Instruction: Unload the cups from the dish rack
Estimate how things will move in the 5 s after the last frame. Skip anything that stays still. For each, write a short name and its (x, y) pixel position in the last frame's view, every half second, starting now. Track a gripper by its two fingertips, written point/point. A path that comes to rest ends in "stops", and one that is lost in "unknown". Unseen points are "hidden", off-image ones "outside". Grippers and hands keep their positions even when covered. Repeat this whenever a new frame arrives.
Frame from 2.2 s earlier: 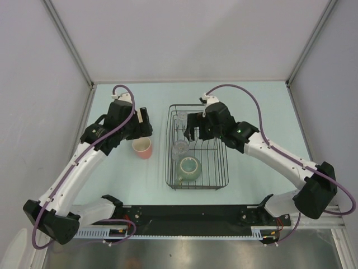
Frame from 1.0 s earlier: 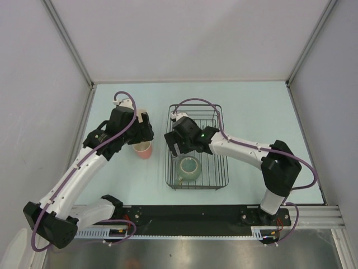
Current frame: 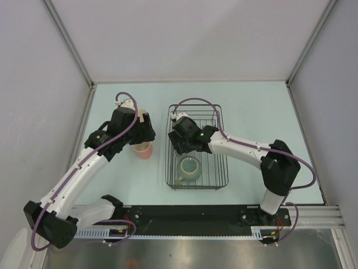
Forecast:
large clear glass: (181, 150) (194, 129) (202, 116) (198, 114) (195, 111) (188, 115) (186, 110) (171, 86) (138, 91) (118, 112) (116, 124)
robot's left gripper: (136, 136)/(154, 133) (142, 135)/(160, 131) (160, 125)/(174, 121) (178, 118)/(185, 115) (183, 118)/(186, 115) (191, 120)/(191, 120) (192, 112)/(192, 112) (179, 82)/(180, 82) (140, 89)/(141, 89) (116, 112)/(117, 111) (124, 125)/(125, 124)
robot's right gripper: (177, 150)/(190, 145) (186, 129)/(200, 125) (203, 115)/(216, 115) (201, 114)/(207, 118) (198, 109)/(198, 114) (189, 115)/(189, 119) (194, 108)/(193, 115) (211, 101)/(216, 110) (206, 109)/(215, 116) (204, 111)/(214, 118) (203, 112)/(213, 119)

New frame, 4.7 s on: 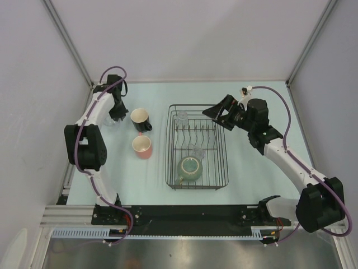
large clear glass: (112, 119) (117, 126) (119, 128) (120, 128) (120, 128) hidden hidden hidden hidden hidden hidden
robot's left gripper: (120, 120)/(121, 120) (126, 129)/(127, 128) (124, 128)/(129, 126) (116, 120)/(127, 115) (116, 109)/(129, 102) (128, 122)/(142, 116) (132, 124)/(146, 119) (133, 124)/(147, 120) (133, 124)/(147, 120) (133, 129)/(147, 125) (132, 133)/(145, 128)
robot's right gripper: (204, 112)/(214, 119) (203, 112)/(213, 119) (203, 113)/(213, 120) (203, 115)/(213, 121) (188, 138)/(206, 135) (195, 152)/(213, 147) (193, 154)/(210, 148) (190, 156)/(206, 150) (182, 129)/(200, 123) (173, 118)/(190, 113) (172, 111)/(189, 107)

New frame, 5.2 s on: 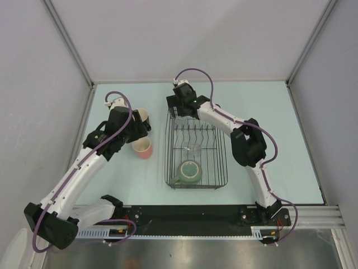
small clear glass: (181, 117) (181, 117) (182, 118) (189, 103) (191, 121) (189, 126) (183, 125) (180, 125) hidden hidden hidden
robot's left gripper: (132, 134)/(146, 129) (132, 135)/(146, 130) (134, 135)/(147, 130) (137, 129)/(151, 124) (162, 123)/(172, 118) (172, 124)/(174, 123) (180, 129)/(182, 128) (182, 128)/(182, 128) (176, 121)/(176, 121) (134, 105)/(134, 105) (112, 111)/(112, 111)
robot's right gripper: (173, 114)/(190, 110) (175, 117)/(186, 114) (178, 116)/(187, 114) (186, 96)/(197, 94) (192, 114)/(200, 114) (192, 118)/(194, 120) (184, 118)/(184, 120) (181, 118)/(181, 121) (191, 100)/(193, 106) (205, 101)/(217, 108) (206, 112)/(221, 117)

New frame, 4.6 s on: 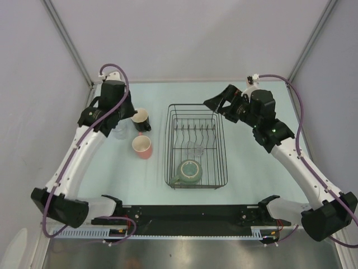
robot's left gripper: (131, 108)/(131, 108) (112, 111)/(112, 111) (120, 118)/(120, 118) (126, 128)/(126, 128) (121, 124)/(126, 122) (113, 107)/(121, 104) (129, 108)/(140, 106) (154, 130)/(164, 131) (160, 154)/(168, 158) (172, 168)/(178, 174) (178, 176)/(183, 182)
robot's right gripper: (205, 102)/(218, 109) (206, 112)/(221, 118) (206, 115)/(221, 120) (206, 117)/(221, 122) (206, 119)/(221, 124) (201, 127)/(217, 129) (191, 157)/(210, 151) (188, 166)/(208, 159) (198, 151)/(219, 148) (196, 151)/(217, 149) (201, 151)/(222, 149)

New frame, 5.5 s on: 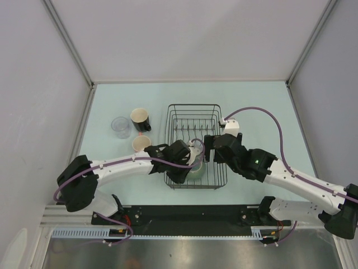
green ceramic mug: (192, 169) (189, 163) (191, 149) (191, 136) (191, 123) (190, 122) (190, 122) (191, 121) (199, 120) (228, 113) (249, 107)
robot's left gripper: (181, 180)/(183, 182) (178, 171)/(181, 174) (182, 157)/(185, 160) (183, 148)/(186, 149) (189, 138)/(190, 138) (190, 137)/(190, 136) (191, 137)/(191, 136) (195, 138)/(195, 137) (197, 137)/(197, 135) (188, 133)/(190, 129) (169, 133)/(179, 127)
robot's right gripper: (204, 151)/(224, 149) (203, 150)/(224, 148) (206, 140)/(227, 139) (216, 123)/(233, 126) (210, 123)/(221, 126) (205, 124)/(212, 127) (191, 115)/(198, 118) (183, 116)/(184, 117) (190, 115)/(190, 116) (216, 110)/(218, 110) (240, 103)/(243, 103)

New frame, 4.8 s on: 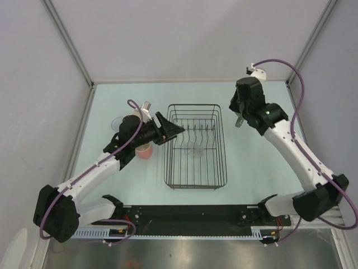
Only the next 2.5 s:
green ceramic mug: (244, 108) (256, 106) (249, 114) stops
robot's left gripper: (176, 134)/(183, 129) (159, 135)/(171, 131) (155, 142)/(168, 137) (156, 143)/(169, 139) (155, 145)/(169, 140) (152, 144)/(166, 140)
robot's right gripper: (234, 100)/(236, 101) (248, 100)/(250, 100) (240, 110)/(242, 111) (238, 110)/(240, 111) (236, 107)/(243, 111) (233, 84)/(248, 92)

